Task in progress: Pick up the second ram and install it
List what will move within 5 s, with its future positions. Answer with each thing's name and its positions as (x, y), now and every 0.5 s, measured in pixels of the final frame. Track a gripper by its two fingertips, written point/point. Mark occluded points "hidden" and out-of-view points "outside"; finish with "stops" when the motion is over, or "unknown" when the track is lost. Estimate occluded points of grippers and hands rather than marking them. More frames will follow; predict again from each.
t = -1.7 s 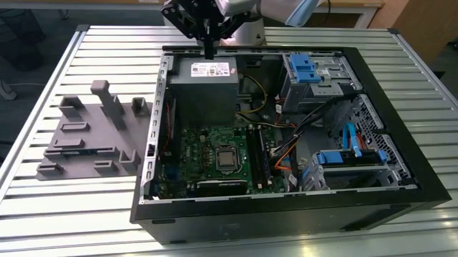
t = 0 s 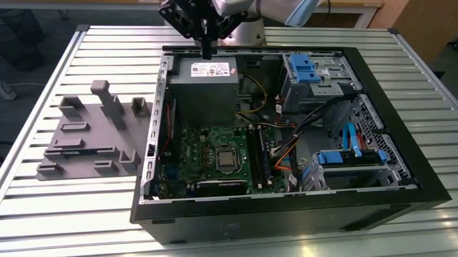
gripper: (207, 58)/(206, 58) (206, 58)/(205, 58) (205, 58)/(203, 58) (203, 58)/(201, 58) (202, 58)/(200, 58) (200, 58)/(199, 58) (199, 58)/(197, 58) (198, 58)/(196, 58) stops

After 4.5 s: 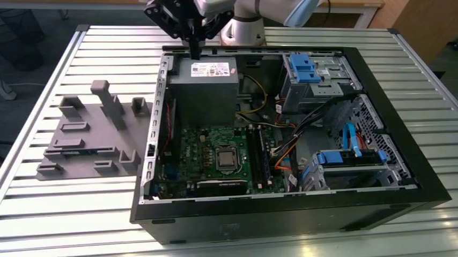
gripper: (196, 58)/(194, 58) (195, 58)/(194, 58) (194, 58)/(192, 58) (193, 58)/(191, 58) (192, 58)/(190, 58) (191, 58)/(189, 58) (190, 58)/(188, 58) (188, 58)/(187, 58) (187, 58)/(185, 58) stops

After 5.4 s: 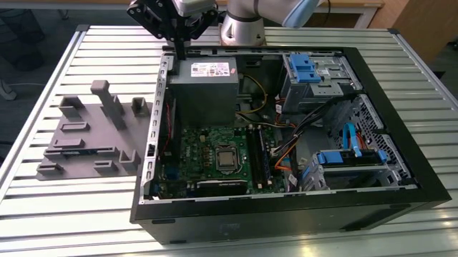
gripper: (182, 58)/(181, 58) (180, 58)/(179, 58) (179, 58)/(177, 58) (178, 58)/(176, 58) (176, 58)/(175, 58) (175, 58)/(174, 58) (174, 59)/(173, 59) (173, 59)/(171, 59) stops

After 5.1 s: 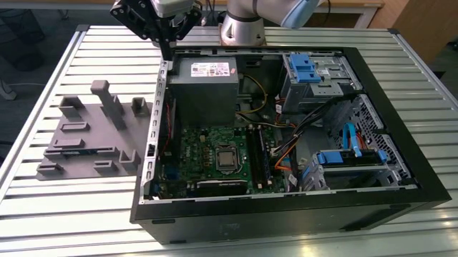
gripper: (169, 59)/(168, 59) (168, 59)/(166, 59) (167, 59)/(165, 59) (165, 59)/(164, 59) (164, 59)/(163, 59) (163, 59)/(161, 59) (162, 59)/(160, 59) (160, 59)/(159, 59) (159, 59)/(158, 59) stops

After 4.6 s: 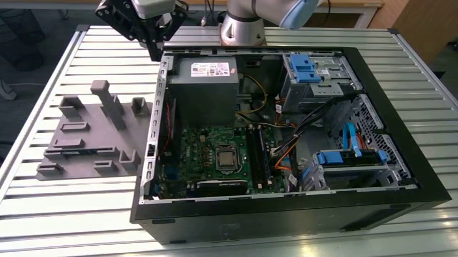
gripper: (158, 60)/(156, 60) (157, 60)/(155, 60) (155, 60)/(154, 60) (154, 60)/(153, 60) (153, 60)/(151, 60) (151, 60)/(150, 60) (150, 60)/(148, 60) (148, 60)/(147, 60) (146, 60)/(145, 60) (144, 60)/(142, 60) (142, 60)/(140, 60)

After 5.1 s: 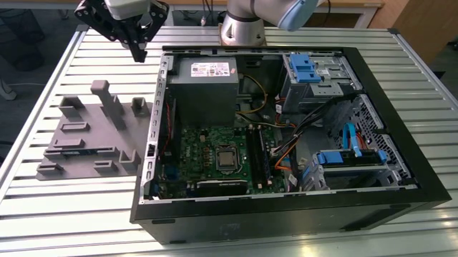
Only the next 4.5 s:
gripper: (141, 60)/(140, 60) (139, 60)/(138, 60) (137, 61)/(136, 60) (135, 61)/(134, 61) (133, 61)/(132, 61) (131, 61)/(130, 61) (129, 61)/(128, 61) (128, 61)/(126, 61) stops

